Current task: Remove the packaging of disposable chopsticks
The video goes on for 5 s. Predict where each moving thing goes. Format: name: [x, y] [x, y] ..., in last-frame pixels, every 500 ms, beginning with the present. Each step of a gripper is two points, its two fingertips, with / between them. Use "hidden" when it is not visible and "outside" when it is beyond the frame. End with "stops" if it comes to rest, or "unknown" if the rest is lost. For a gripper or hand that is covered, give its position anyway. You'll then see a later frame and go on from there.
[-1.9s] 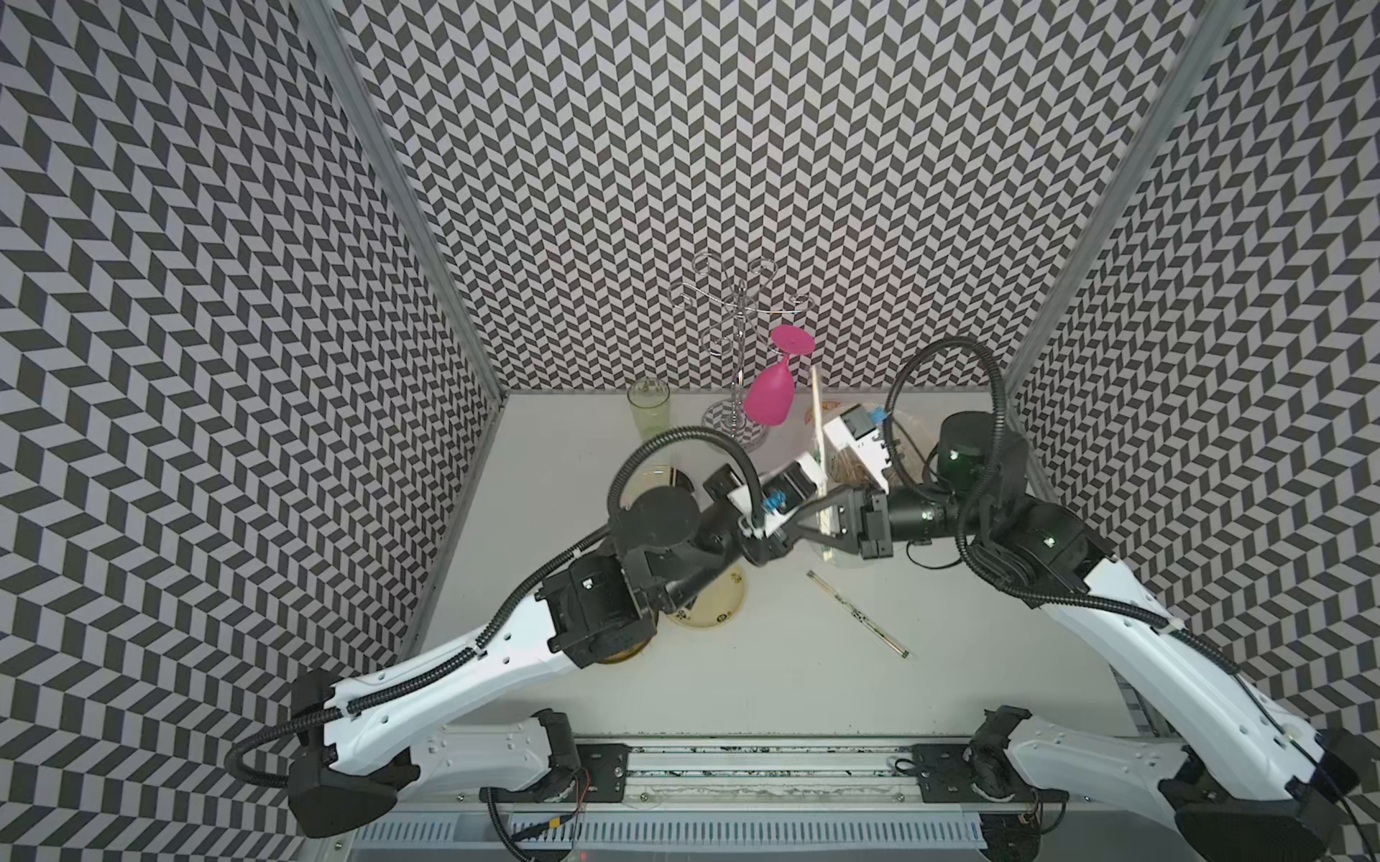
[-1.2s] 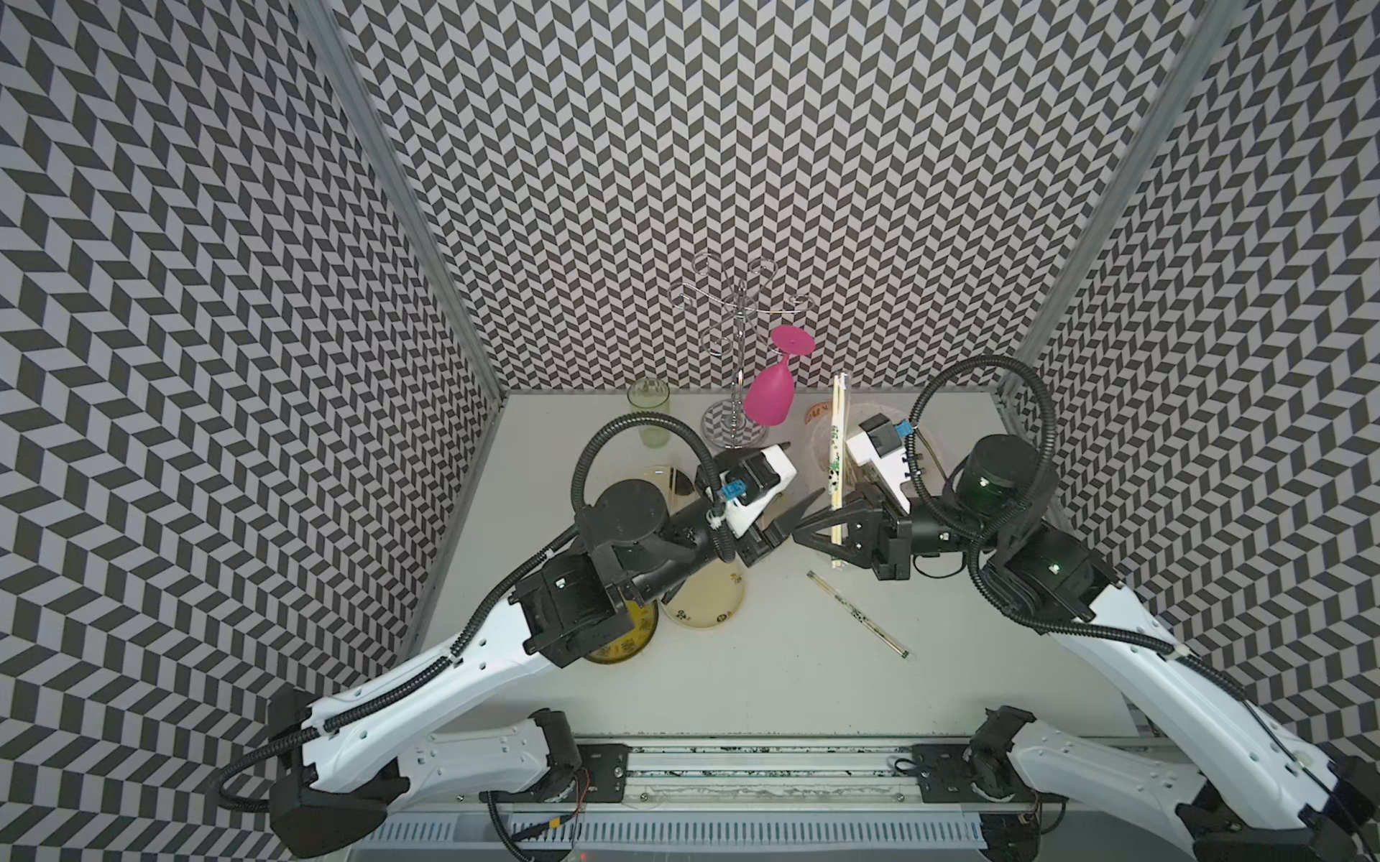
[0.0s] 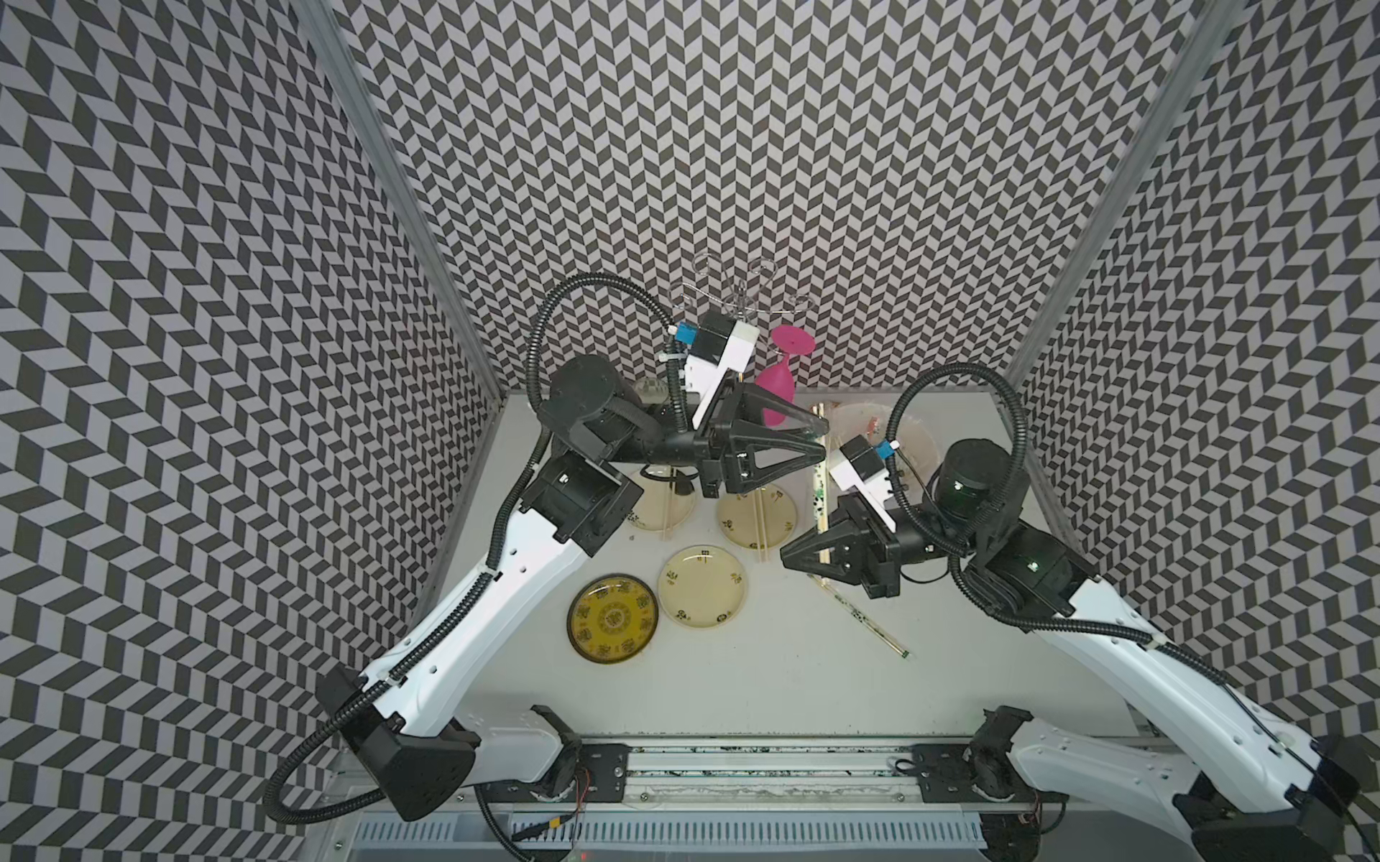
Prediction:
pair of wooden chopsticks: [822, 491] [819, 490] [814, 488] [806, 478] [817, 484] [828, 512] [831, 512] [812, 509] [792, 535] [749, 520] [735, 510]
clear wrapper with green print: [822, 491] [819, 490] [814, 488] [806, 478] [817, 484] [827, 510] [830, 507] [813, 501] [794, 522] [748, 504] [730, 493]
left gripper: [826, 422]/[828, 453] [810, 404]/[815, 442] [811, 405]/[816, 432] [817, 419]/[819, 425] [829, 425]/[831, 431] [843, 447]/[843, 454] [844, 449]/[844, 457] [832, 442]/[832, 451] [816, 471]/[816, 479] [761, 451]/[763, 458] [734, 428]/[737, 434]
right gripper: [781, 552]/[783, 560] [778, 551]/[781, 559] [775, 547]/[777, 555] [771, 532]/[772, 540] [783, 537]/[784, 546] [789, 564]/[792, 573] [791, 543]/[793, 553] [771, 516]/[772, 527] [771, 517]/[770, 536] [786, 508]/[775, 543] [759, 543]/[752, 573]

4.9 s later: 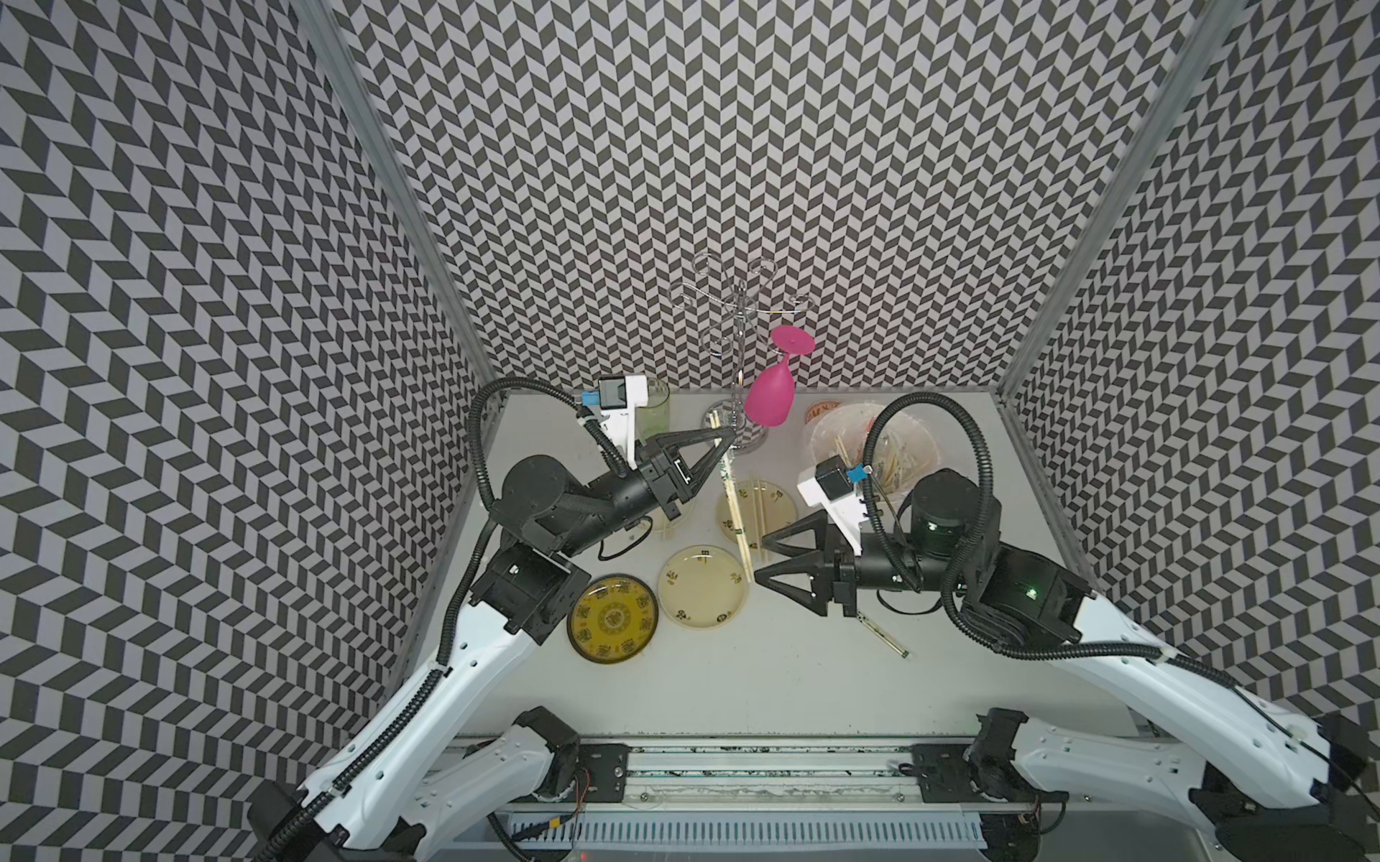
pair of wooden chopsticks: [735, 513] [732, 497] [730, 490] [730, 491] [731, 495] [729, 498] [730, 509] [696, 548] [626, 580] [619, 610] [615, 618]
clear wrapper with green print: [731, 496] [728, 483] [725, 478] [726, 481] [725, 482] [722, 479] [677, 414] [606, 374] [612, 423] [598, 431] [597, 440]
left gripper: [735, 429]/[737, 435] [731, 424]/[734, 431] [709, 399]/[714, 408] [680, 372]/[691, 387] [671, 365]/[685, 382] [688, 379]/[694, 389] [640, 337]/[644, 343] [545, 309]/[551, 316] [551, 359]/[558, 365] [536, 364]/[542, 371] [537, 377]/[543, 381]
right gripper: [763, 541]/[755, 575] [743, 550]/[741, 565] [739, 556]/[739, 563] [743, 560]/[743, 567] [744, 565]/[744, 571] [744, 571]/[744, 577] [746, 579]/[748, 586] [717, 605]/[719, 612] [653, 632]/[658, 638] [637, 648]/[643, 654] [632, 655]/[638, 662]

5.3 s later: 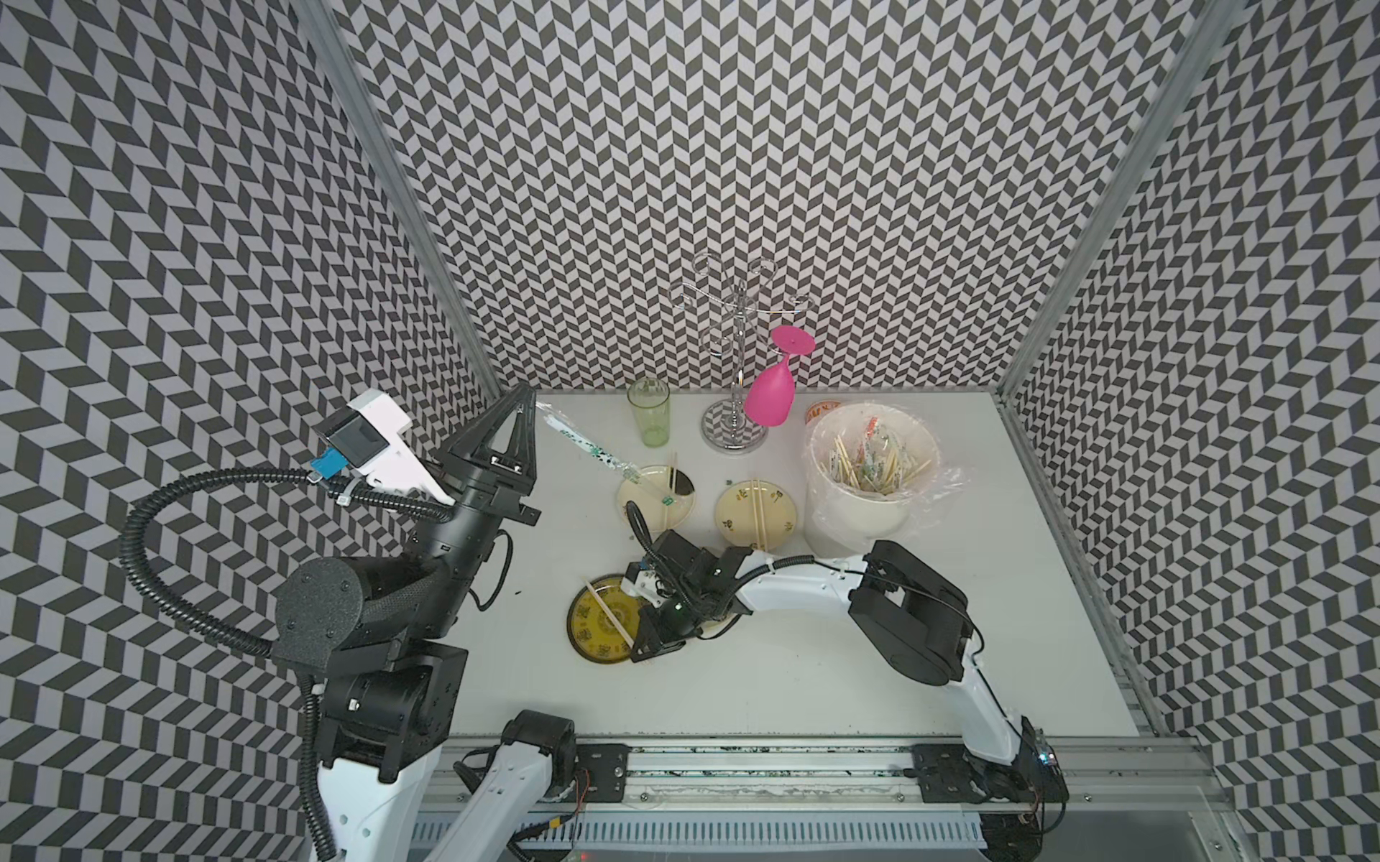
clear wrapper with green print: [586, 442] [585, 442] [584, 442] [584, 444] [588, 446] [586, 446] [584, 446] [606, 430] [699, 431] [747, 427] [783, 425]
left gripper: [528, 384]/[535, 388] [525, 384]/[532, 388] [524, 384]/[530, 388] [524, 386]/[530, 390] [529, 389]/[535, 393] [528, 391]/[534, 396] [526, 392]/[533, 397] [552, 369]/[559, 373] [661, 348]/[665, 355] [715, 372]/[719, 379] [733, 389]/[748, 400]
right gripper: [630, 653]/[636, 659] [630, 653]/[636, 659] [625, 644]/[632, 651] [637, 650]/[642, 657] [638, 652]/[644, 659] [638, 653]/[646, 659] [638, 647]/[648, 655] [668, 626]/[686, 637] [759, 520]/[805, 567] [773, 477]/[795, 502] [807, 449]/[811, 459]

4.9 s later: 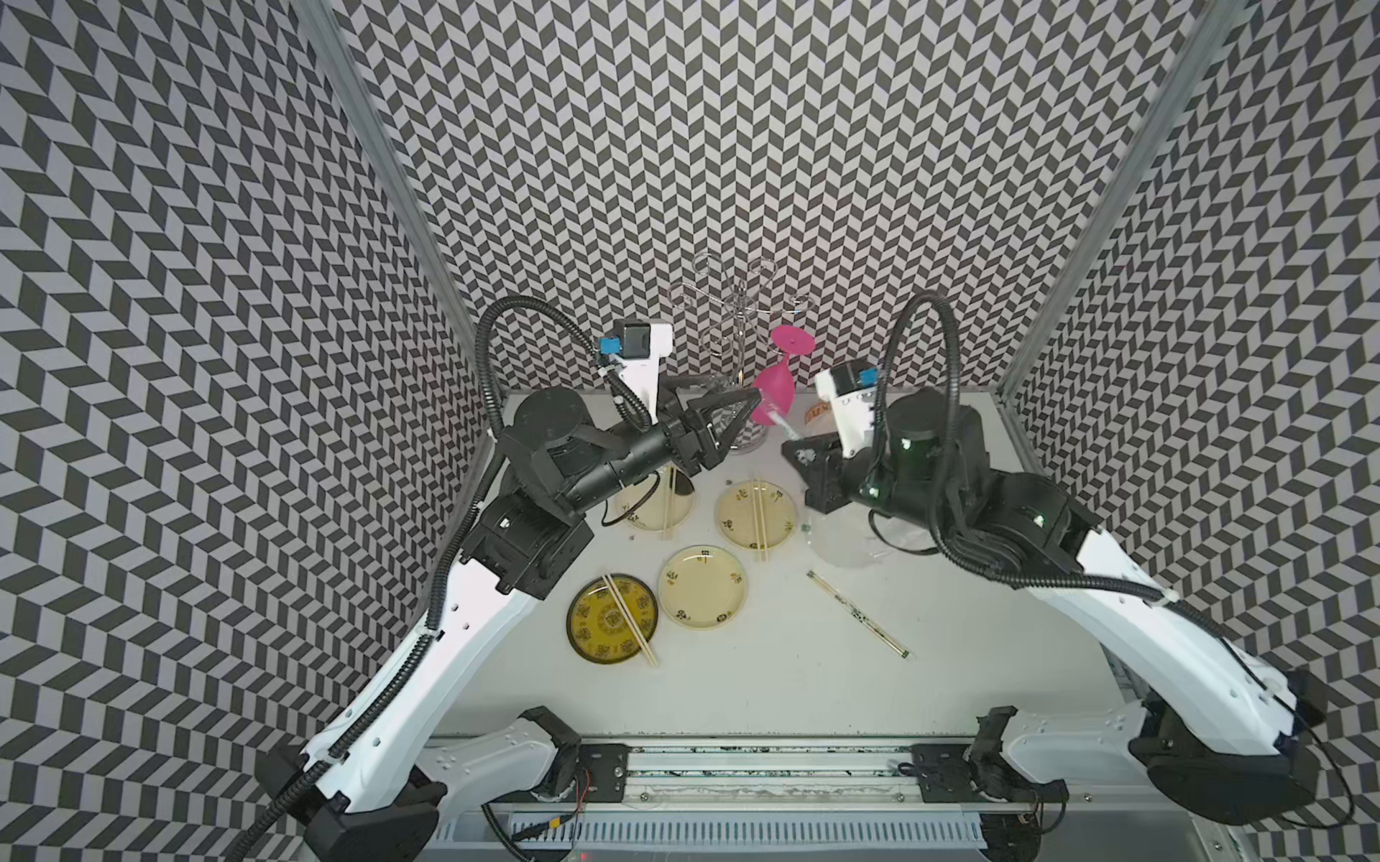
clear wrapper with green print: [783, 425] hidden hidden hidden [869, 450] stops
wrapped pair of chopsticks: [858, 612] [858, 612] [858, 612] [858, 612] [858, 612] [858, 612] [858, 612] [858, 612] [850, 613] [837, 615] [822, 612]
left gripper: [755, 390]/[759, 397] [685, 388]/[724, 410] [684, 403]/[722, 429] [685, 405]/[723, 431] [694, 418]/[731, 448] [744, 491]/[776, 547] [723, 470]/[757, 528] [707, 466]/[745, 526] [695, 469]/[734, 530] [685, 476]/[725, 536] [682, 478]/[721, 536]
right gripper: [783, 446]/[787, 455] [859, 456]/[864, 467] [853, 451]/[858, 463] [854, 441]/[861, 461] [888, 437]/[897, 463] [916, 554]/[934, 582] [884, 624]/[902, 647] [860, 628]/[873, 651] [846, 630]/[857, 647] [829, 634]/[839, 644] [812, 633]/[822, 638]

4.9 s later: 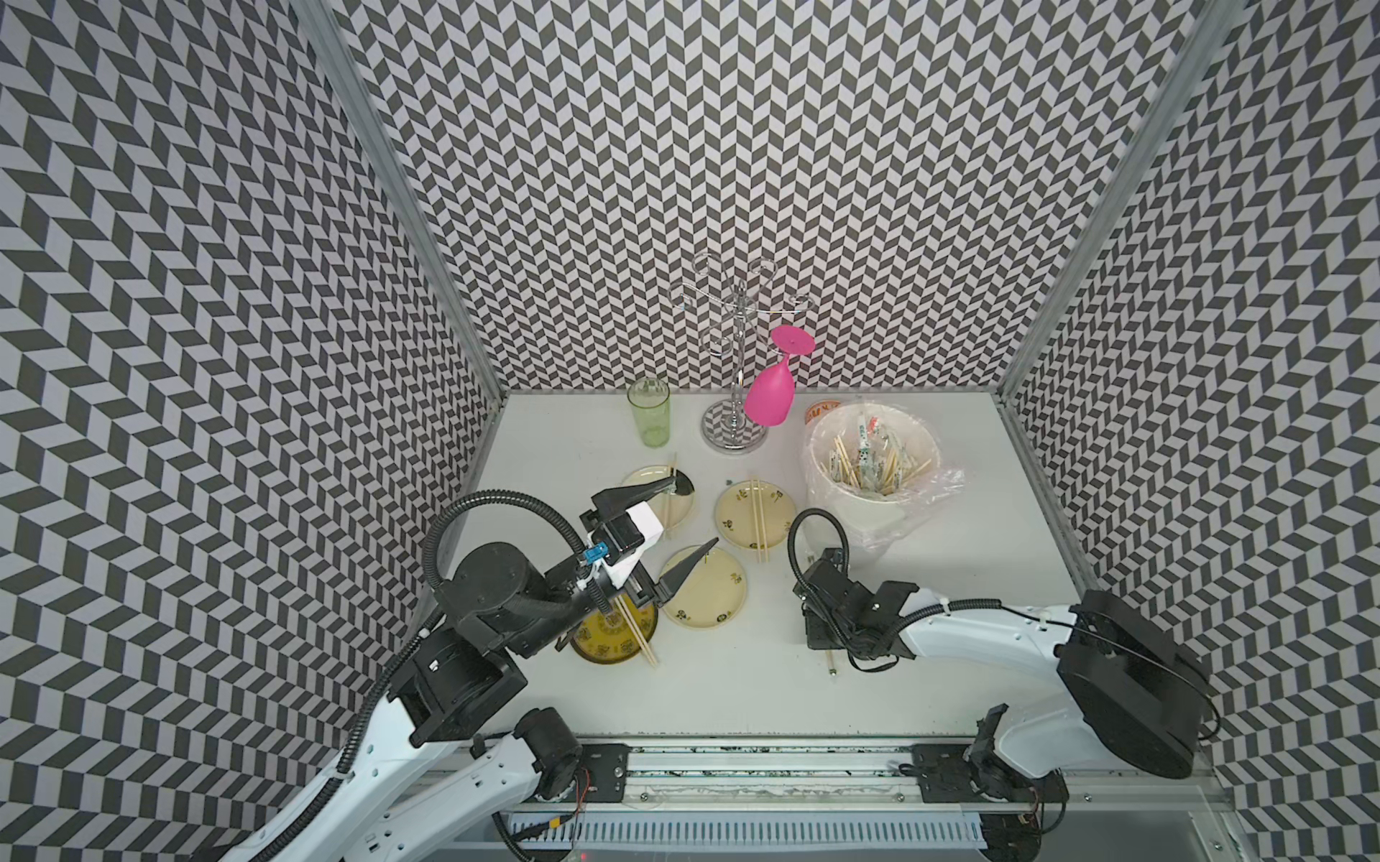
wrapped pair of chopsticks: [826, 616] [808, 593] [790, 569] [772, 545] [768, 550] [755, 532] [755, 504] [753, 503] [753, 502] [753, 502] [742, 477]
left gripper: [677, 481]/[718, 541] [704, 469]/[732, 514] [730, 458]/[747, 488] [757, 446]/[761, 461] [763, 459]/[765, 470] [761, 455]/[761, 463] [757, 435]/[759, 442] [761, 431]/[762, 439] [763, 431]/[763, 440] [763, 433]/[763, 442] [753, 407]/[756, 414]
right gripper: [815, 638]/[826, 642] [801, 614]/[809, 620] [788, 590]/[793, 598] [774, 567]/[776, 575] [770, 569]/[770, 578] [783, 558]/[763, 584] [763, 532]/[724, 578] [769, 514]/[731, 568] [761, 502]/[709, 556] [733, 522]/[729, 530] [704, 506]/[702, 515]

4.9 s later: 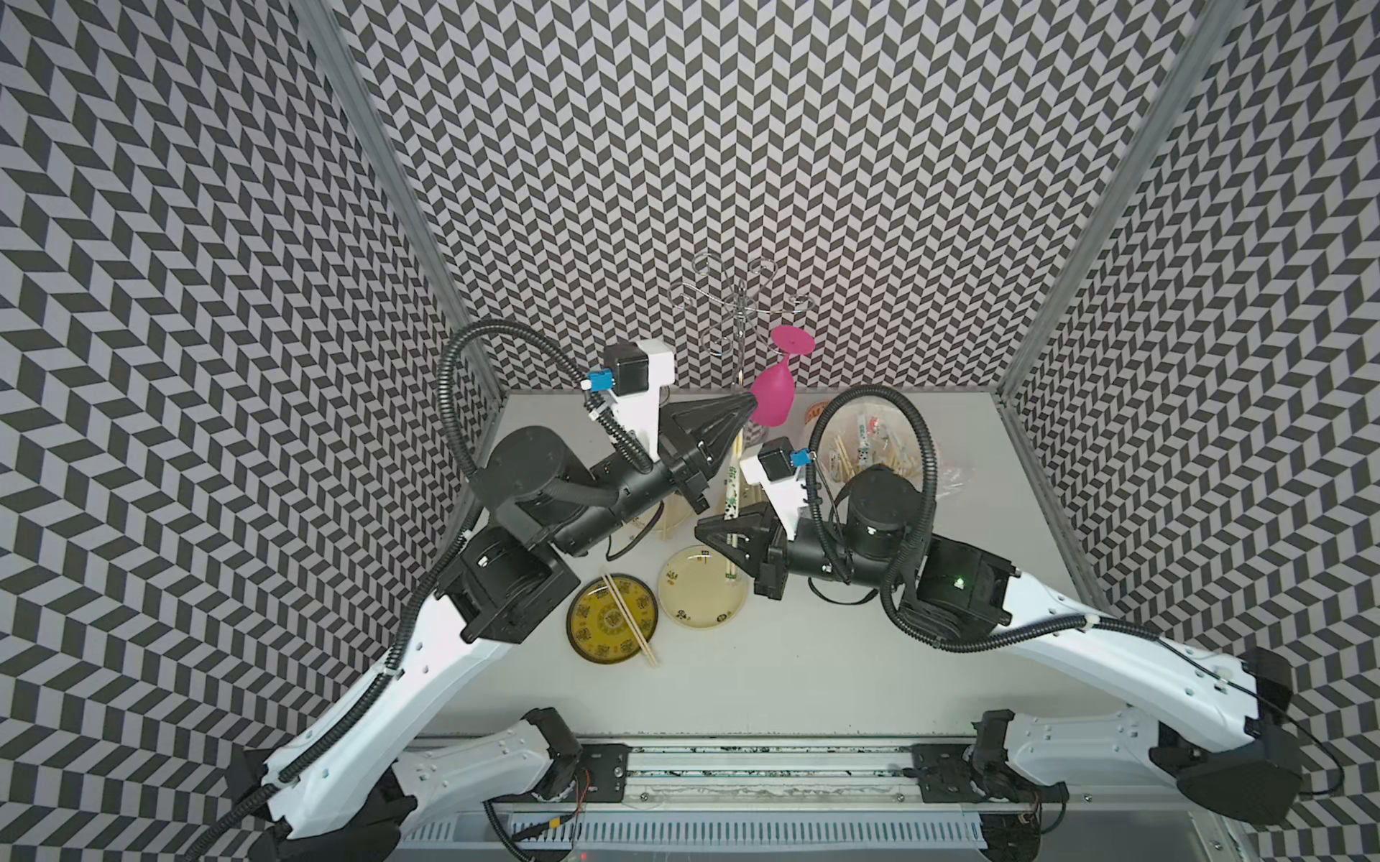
wrapped pair of chopsticks: [733, 496] [776, 403] [772, 509] [771, 514] [770, 519] [765, 519] [750, 516] [746, 513] stops
left gripper: [753, 397]/[755, 403] [757, 450]/[761, 457] [701, 390]/[759, 433] [727, 417]/[764, 446] [754, 443]/[769, 460] [763, 456]/[766, 464] [755, 452]/[757, 459] stops
right gripper: [696, 524]/[694, 532] [735, 435]/[735, 444] [735, 541]/[735, 550] [734, 548]/[734, 556] [734, 554]/[734, 563] [728, 555]/[728, 564] [708, 552]/[709, 561] [702, 548]/[704, 556] stops

